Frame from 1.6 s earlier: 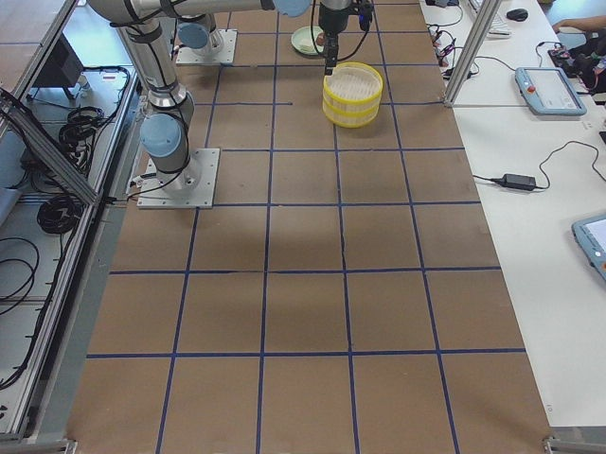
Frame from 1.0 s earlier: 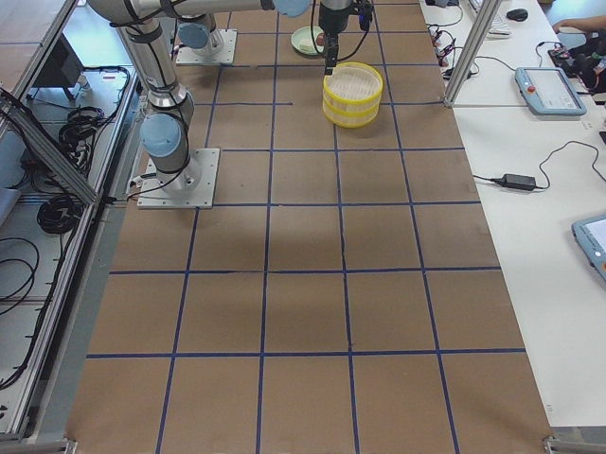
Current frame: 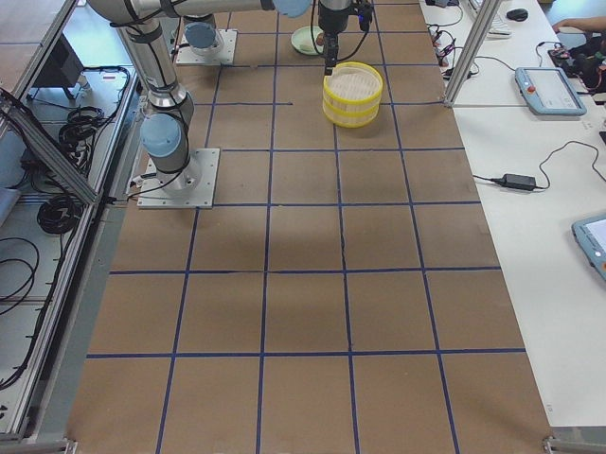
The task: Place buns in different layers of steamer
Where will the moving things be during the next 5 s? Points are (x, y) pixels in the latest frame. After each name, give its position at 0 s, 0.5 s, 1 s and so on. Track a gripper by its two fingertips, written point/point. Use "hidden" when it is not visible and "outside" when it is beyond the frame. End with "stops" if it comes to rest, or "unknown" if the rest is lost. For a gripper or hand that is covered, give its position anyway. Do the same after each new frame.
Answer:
yellow steamer layer: (352, 89) (352, 89) (352, 89) (352, 89) (352, 89) (353, 90) (355, 96) (357, 101) (360, 133) (360, 146) (361, 147)
robot's left gripper: (320, 3)/(320, 14) (319, 19)/(319, 31) (317, 24)/(316, 36) (308, 32)/(309, 45) (304, 36)/(304, 48) (311, 36)/(311, 38) (322, 10)/(322, 11) (335, 5)/(336, 6) (352, 22)/(353, 22) (362, 63)/(363, 63) (351, 77)/(358, 83)
robot's right gripper: (327, 55)/(328, 74) (328, 56)/(329, 75) (351, 65)/(352, 83) (355, 84)/(355, 100) (353, 94)/(354, 109) (355, 105)/(355, 110) (354, 105)/(354, 107) (360, 116)/(360, 118) (365, 151)/(365, 152) (365, 162)/(365, 164) (364, 162)/(364, 164)

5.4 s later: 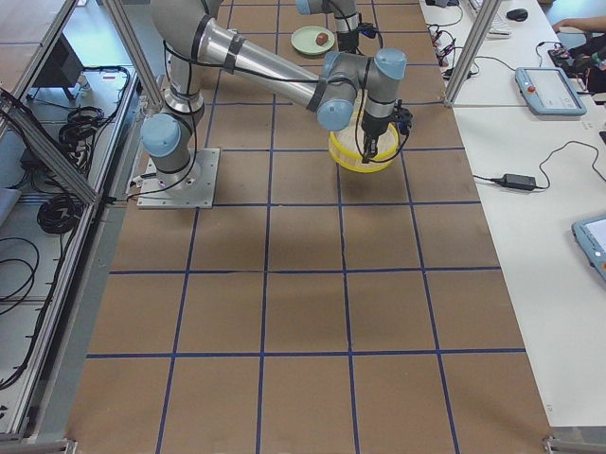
yellow steamer layer: (363, 147) (363, 127) (363, 108) (362, 91) (358, 91) (355, 91) stops
robot's left gripper: (348, 75)/(357, 82) (352, 65)/(359, 74) (356, 26)/(357, 37) (341, 13)/(339, 24) (327, 17)/(325, 27) (323, 26)/(321, 36) (322, 34)/(321, 41) (327, 25)/(327, 27) (332, 16)/(332, 17) (344, 17)/(344, 18) (355, 32)/(355, 33)
robot's right gripper: (365, 161)/(365, 162) (366, 154)/(366, 156) (364, 119)/(364, 121) (354, 104)/(354, 106) (351, 104)/(350, 105) (348, 105)/(347, 107) (345, 107)/(344, 109) (347, 104)/(344, 110) (356, 82)/(352, 99) (346, 56)/(343, 75) (332, 50)/(332, 70)

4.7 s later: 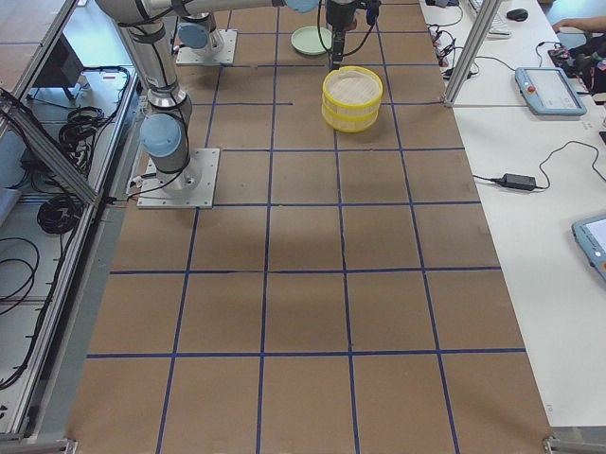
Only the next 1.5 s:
brown bun: hidden (362, 49) (361, 61) (361, 74)
robot's left gripper: (349, 21)/(349, 22) (361, 46)/(362, 46) (363, 62)/(367, 66) (359, 50)/(365, 57)

